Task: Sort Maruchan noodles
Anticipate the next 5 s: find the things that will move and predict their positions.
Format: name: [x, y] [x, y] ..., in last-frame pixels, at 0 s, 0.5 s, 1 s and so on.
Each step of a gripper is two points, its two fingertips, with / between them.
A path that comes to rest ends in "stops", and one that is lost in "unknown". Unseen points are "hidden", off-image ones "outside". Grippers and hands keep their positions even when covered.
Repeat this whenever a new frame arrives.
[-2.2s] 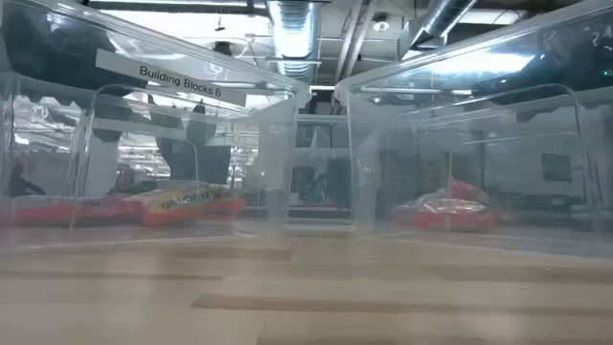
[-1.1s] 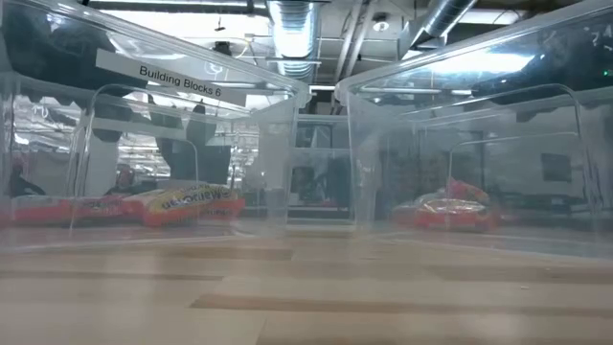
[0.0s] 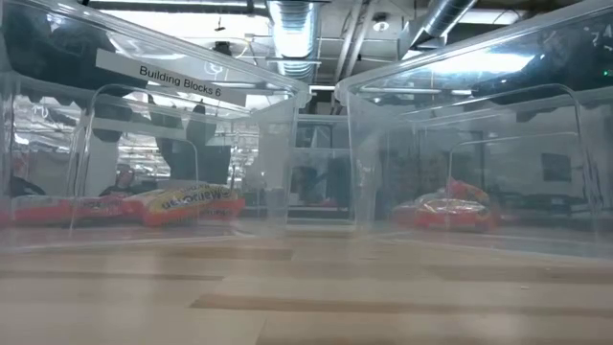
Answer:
red Maruchan ramen packet: [468, 198] [468, 198] [468, 198] [468, 198] [468, 198] [468, 198] [468, 199] [469, 200] [469, 201] [464, 193] [444, 140]
robot's right gripper: [476, 93]/[474, 95] [476, 93]/[474, 95] [476, 93]/[474, 95] [476, 93]/[474, 95] [476, 93]/[474, 95] [475, 84]/[474, 87] [449, 61]/[452, 68] [454, 162]/[479, 166] [444, 184]/[468, 189] [453, 199]/[458, 199] [429, 124]/[430, 124]

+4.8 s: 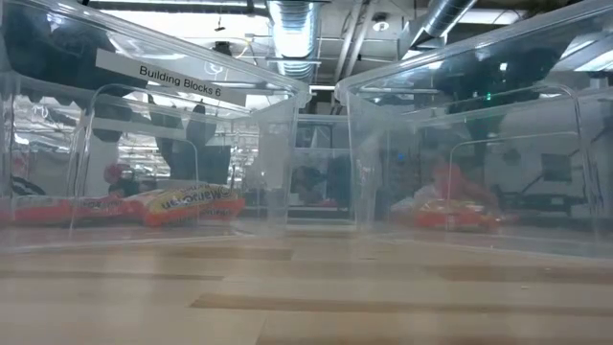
red Maruchan ramen packet: [459, 186] [412, 115] [334, 99] [307, 179] [303, 197] stops
red Maruchan ramen packet: [424, 204] [426, 208] [426, 208] [426, 208] [426, 208] [426, 209] [421, 210] [406, 190] [384, 134] [353, 127] [332, 172]
robot's right gripper: [444, 171]/[445, 171] [381, 73]/[382, 74] [318, 69]/[322, 74] [338, 76]/[350, 88] [437, 139]/[456, 140] [443, 178]/[464, 182] [425, 206]/[445, 213] [421, 164]/[421, 164] [394, 85]/[394, 85] [335, 86]/[336, 87] [338, 77]/[344, 88]

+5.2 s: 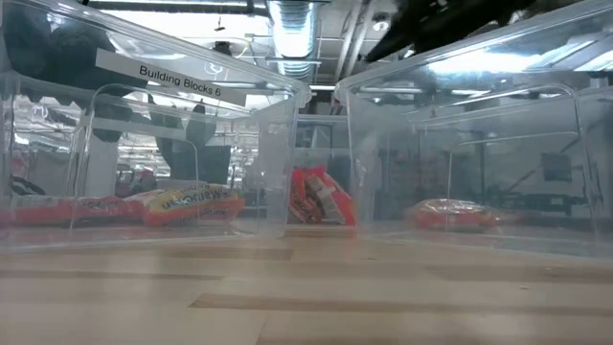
red and white ramen packet: hidden hidden hidden hidden hidden hidden [448, 8] [418, 48] [368, 115] [318, 182] [319, 184]
robot's right gripper: [367, 58]/[373, 79] outside outside outside outside outside outside [373, 9]/[373, 9] [325, 91]/[328, 92] [360, 74]/[367, 80] [413, 54]/[419, 64]

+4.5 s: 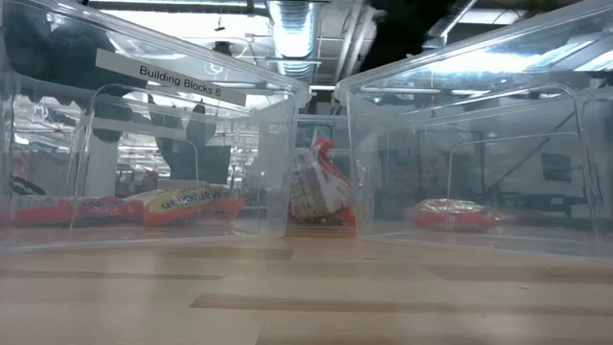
robot's left gripper: [142, 80]/[142, 80] [142, 82]/[142, 82] [164, 74]/[164, 74] [167, 77]/[166, 69] [123, 129]/[130, 118] [94, 166]/[104, 166] [86, 194]/[93, 198] [83, 204]/[84, 205] [103, 184]/[103, 184] [108, 172]/[108, 172] [109, 183]/[118, 185]
robot's right gripper: [360, 74]/[367, 80] [413, 54]/[419, 64] [408, 64]/[414, 74] [395, 76]/[403, 85] stops

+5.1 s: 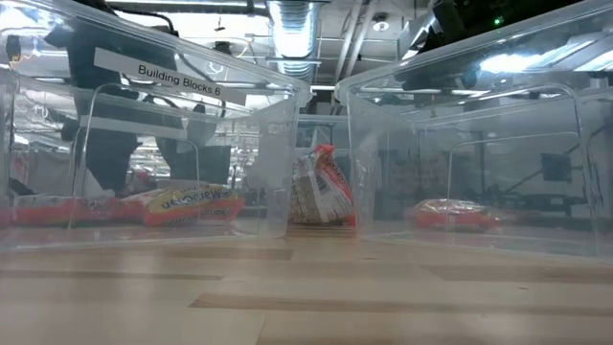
orange chicken ramen packet: [59, 211] [55, 211] [52, 210] [50, 196] [66, 128] [144, 43] [131, 88] [208, 165] [222, 172] stops
robot's left gripper: [107, 186]/[117, 188] [92, 207]/[105, 213] [86, 217]/[93, 224] [95, 206]/[95, 206] [126, 138]/[126, 138] [202, 31]/[202, 31] [188, 23]/[185, 17] outside outside outside outside

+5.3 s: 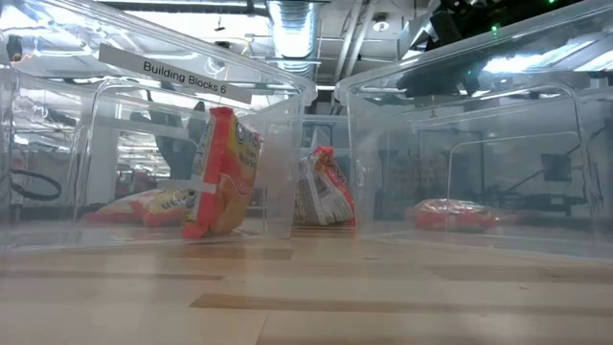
red-orange Maruchan Ramen packet: hidden hidden hidden hidden hidden hidden [162, 176] [155, 184] [151, 188] stops
robot's left gripper: outside outside outside outside outside [168, 1]/[168, 1] [182, 23]/[173, 11] [208, 7]/outside [202, 11]/outside [203, 23]/[196, 2] [201, 33]/[194, 12]
robot's right gripper: [397, 87]/[406, 95] [397, 87]/[406, 95] [397, 87]/[406, 95] [398, 87]/[406, 95] [398, 88]/[406, 96] [398, 88]/[406, 96] [398, 88]/[406, 95] [413, 83]/[426, 91] [459, 177]/[477, 177] [460, 209]/[479, 209] [460, 213]/[480, 211]

